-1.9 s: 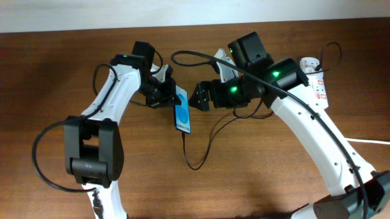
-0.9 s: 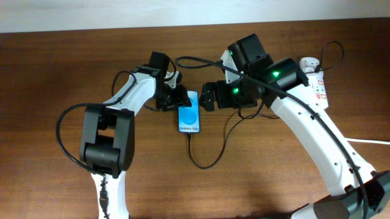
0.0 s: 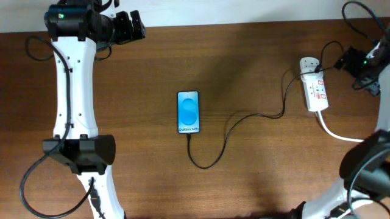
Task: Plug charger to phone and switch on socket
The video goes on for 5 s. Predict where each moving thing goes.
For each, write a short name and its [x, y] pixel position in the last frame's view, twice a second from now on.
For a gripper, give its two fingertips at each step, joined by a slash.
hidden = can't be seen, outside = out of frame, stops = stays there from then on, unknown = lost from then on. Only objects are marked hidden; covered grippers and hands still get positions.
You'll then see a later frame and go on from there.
robot's right gripper: [338, 66]/[364, 84] [328, 78]/[353, 92] [323, 83]/[347, 97] [321, 81]/[344, 96] [320, 82]/[342, 97] [320, 82]/[341, 97] [319, 82]/[341, 97] [327, 87]/[349, 105] [320, 102]/[351, 120] [317, 146]/[356, 157] [307, 163]/[343, 175]

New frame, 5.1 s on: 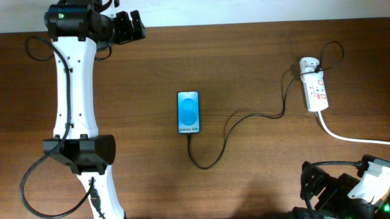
robot's left gripper: [116, 40]/[144, 30] [116, 40]/[144, 30] [116, 40]/[144, 30] [116, 40]/[144, 30] [115, 40]/[144, 30] [115, 40]/[144, 30] [115, 40]/[144, 30] [115, 40]/[144, 30] [115, 40]/[144, 30] [115, 40]/[144, 30] [105, 57]/[136, 48]
robot's right gripper: [305, 164]/[342, 175] [295, 175]/[331, 179] [287, 179]/[322, 180] [282, 175]/[317, 168] [268, 158]/[300, 144] [266, 136]/[301, 122] [266, 132]/[300, 121] [274, 132]/[306, 129] stops

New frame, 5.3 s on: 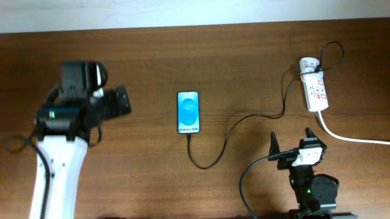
robot's left gripper: [90, 104]/[124, 95] [91, 154]/[124, 144] [100, 131]/[134, 133] [94, 143]/[126, 137] [99, 141]/[131, 138] stops

